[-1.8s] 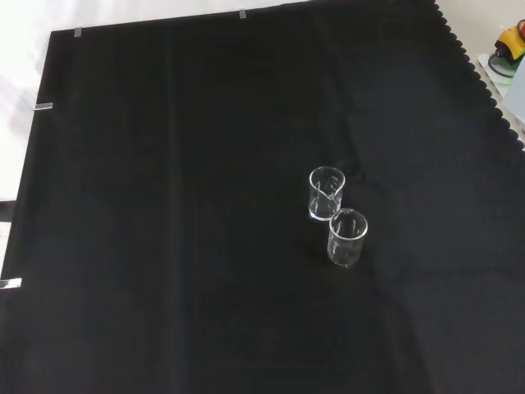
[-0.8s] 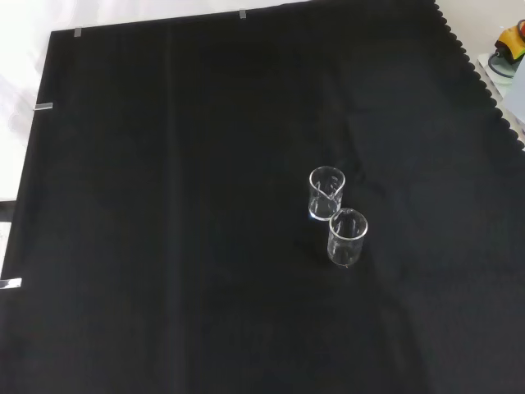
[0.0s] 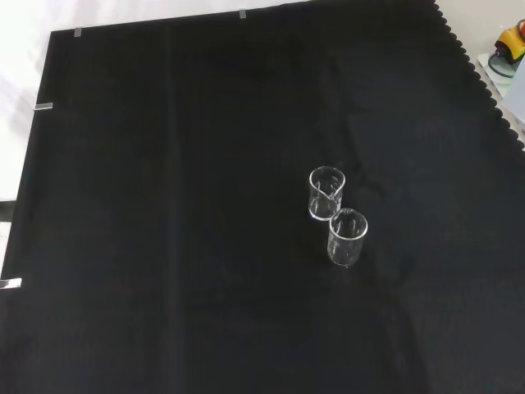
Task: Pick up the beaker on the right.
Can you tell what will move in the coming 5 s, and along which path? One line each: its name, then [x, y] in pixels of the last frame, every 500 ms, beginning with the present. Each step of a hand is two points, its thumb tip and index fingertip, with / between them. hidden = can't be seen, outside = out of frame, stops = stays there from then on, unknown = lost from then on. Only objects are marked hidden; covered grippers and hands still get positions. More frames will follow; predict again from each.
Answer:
white and black robot hand: outside outside outside [364, 60]/[301, 40] [360, 80]/[296, 65] [352, 101]/[288, 91] [345, 120]/[280, 114] [348, 128]/[282, 126] [348, 137]/[282, 141] [350, 147]/[285, 154] [350, 155]/[291, 163]

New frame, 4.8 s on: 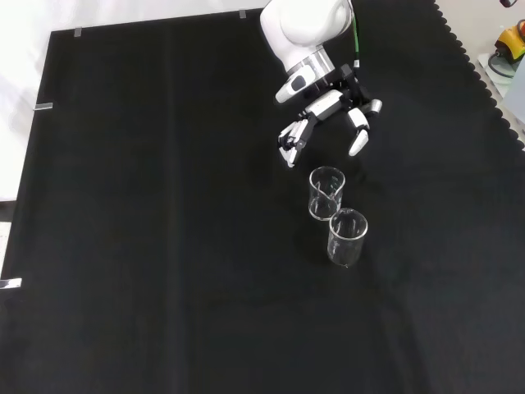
white and black robot hand: [351, 154]/[290, 163] [348, 157]/[292, 163] [348, 160]/[292, 164] [349, 163]/[291, 166] [351, 167]/[291, 168] [352, 172]/[291, 172] [353, 174]/[293, 176] [353, 177]/[293, 180] [353, 181]/[293, 186] [352, 185]/[294, 191] [352, 188]/[298, 196]

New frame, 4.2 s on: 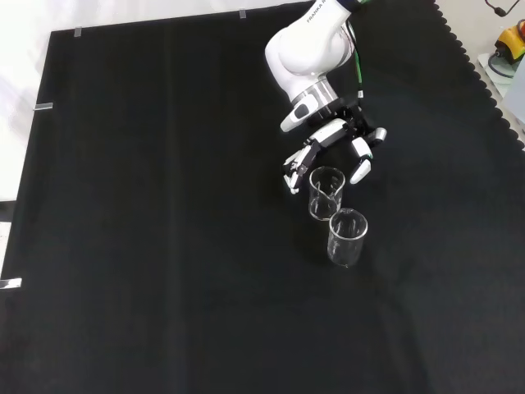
white and black robot hand: [352, 182]/[292, 188] [352, 186]/[296, 193] [353, 190]/[299, 198] [353, 193]/[302, 202] [353, 196]/[301, 205] [354, 195]/[306, 203] [352, 192]/[311, 199] [352, 193]/[310, 200] [353, 194]/[309, 201] stops

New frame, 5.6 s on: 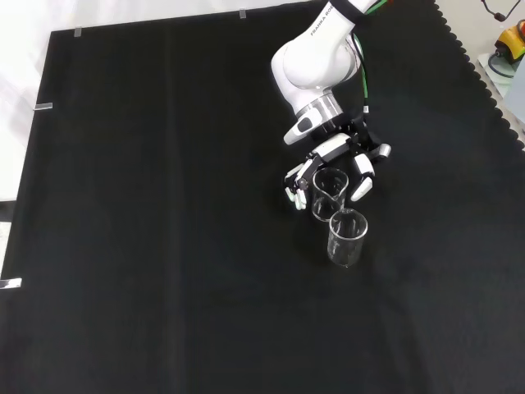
clear glass beaker: [330, 195] [330, 195] [332, 195] [334, 197] [332, 188] [330, 179] [331, 174] [334, 172] [336, 169] [337, 166] [338, 163]
white and black robot hand: [353, 200]/[304, 204] [351, 200]/[306, 204] [350, 204]/[314, 207] [354, 210]/[317, 209] [355, 202]/[314, 200] [356, 193]/[312, 192] [358, 188]/[313, 188] [362, 184]/[315, 187] [364, 181]/[318, 186] [366, 178]/[319, 183] [367, 176]/[321, 181]

